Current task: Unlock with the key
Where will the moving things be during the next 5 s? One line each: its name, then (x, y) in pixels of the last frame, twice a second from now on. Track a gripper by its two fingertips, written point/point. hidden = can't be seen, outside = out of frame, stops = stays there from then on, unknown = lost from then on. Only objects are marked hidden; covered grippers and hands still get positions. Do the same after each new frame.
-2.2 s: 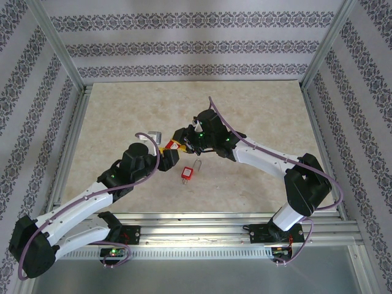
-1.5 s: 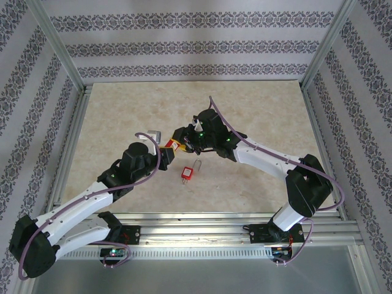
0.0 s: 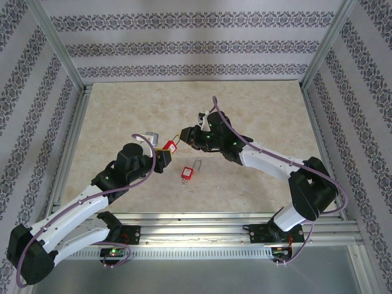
red padlock with key: (171, 146) (170, 145) (169, 146) (168, 148) (169, 150) (169, 149) (171, 149) (170, 147) (170, 147) (171, 147) (189, 124)
robot's left gripper: (167, 151)/(171, 152) (165, 150)/(169, 151) (166, 151)/(169, 152) (163, 154)/(166, 155) (164, 156)/(167, 157) (165, 156)/(167, 156) (167, 155)/(170, 155) (166, 153)/(169, 154) (168, 151)/(171, 152) (163, 150)/(176, 155) (162, 137)/(173, 139)
robot's right gripper: (178, 137)/(181, 139) (174, 142)/(177, 144) (174, 142)/(176, 143) (174, 142)/(175, 143) (178, 145)/(178, 145) (180, 142)/(182, 145) (173, 137)/(180, 146) (171, 145)/(179, 155) (166, 144)/(174, 154) (169, 146)/(171, 149) (188, 119)/(191, 123)

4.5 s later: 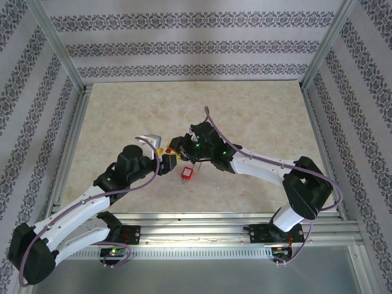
red padlock with key: (171, 147) (189, 124) (192, 121) (189, 124) (189, 124) (189, 126) (191, 133) (189, 135) (187, 135) (185, 136) (182, 137)
robot's left gripper: (164, 150)/(176, 155) (161, 137)/(172, 139) (180, 136)/(189, 144) (182, 131)/(187, 134) (184, 131)/(185, 132) (186, 135)/(186, 136) (187, 143)/(187, 143) (190, 143)/(194, 157) (156, 134)/(175, 142) (172, 143)/(183, 143) (175, 145)/(185, 145)
robot's right gripper: (169, 146)/(171, 149) (188, 119)/(191, 123) (189, 116)/(191, 120) (185, 119)/(188, 123) (184, 120)/(187, 124) (184, 123)/(187, 127) (186, 131)/(190, 135) (184, 132)/(188, 136) (183, 130)/(186, 135) (181, 133)/(185, 137) (178, 133)/(182, 136)

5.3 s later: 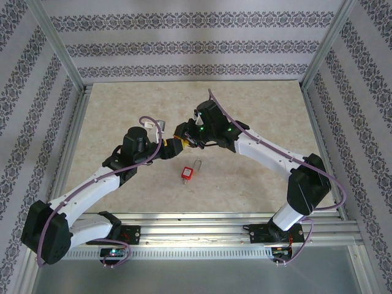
red padlock with key: (179, 137) (178, 136) (177, 135) (176, 135) (177, 136) (176, 139) (174, 148) (173, 156) (171, 162) (166, 160) (165, 160)
robot's left gripper: (175, 143)/(184, 143) (177, 142)/(181, 142) (175, 142)/(178, 142) (174, 144)/(177, 144) (175, 145)/(177, 145) (173, 148)/(176, 148) (170, 151)/(173, 151) (168, 156)/(171, 157) (166, 169)/(169, 168) (162, 165)/(164, 164) (161, 166)/(164, 165)
robot's right gripper: (175, 135)/(180, 139) (173, 134)/(177, 138) (175, 127)/(186, 137) (185, 130)/(192, 134) (181, 130)/(184, 132) (183, 130)/(183, 130) (186, 126)/(191, 132) (195, 121)/(207, 131) (196, 124)/(209, 133) (196, 126)/(210, 136) (195, 128)/(208, 137)

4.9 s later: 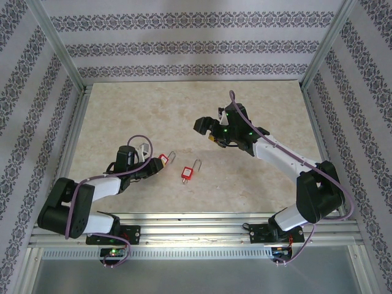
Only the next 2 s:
robot's left gripper: (162, 165)/(164, 164) (160, 168)/(164, 166) (133, 159)/(148, 150) (102, 148)/(124, 142) (112, 142)/(133, 140)
robot's right gripper: (195, 128)/(208, 137) (195, 128)/(208, 137) (198, 129)/(213, 138) (252, 147)/(275, 148) (262, 134)/(283, 137)

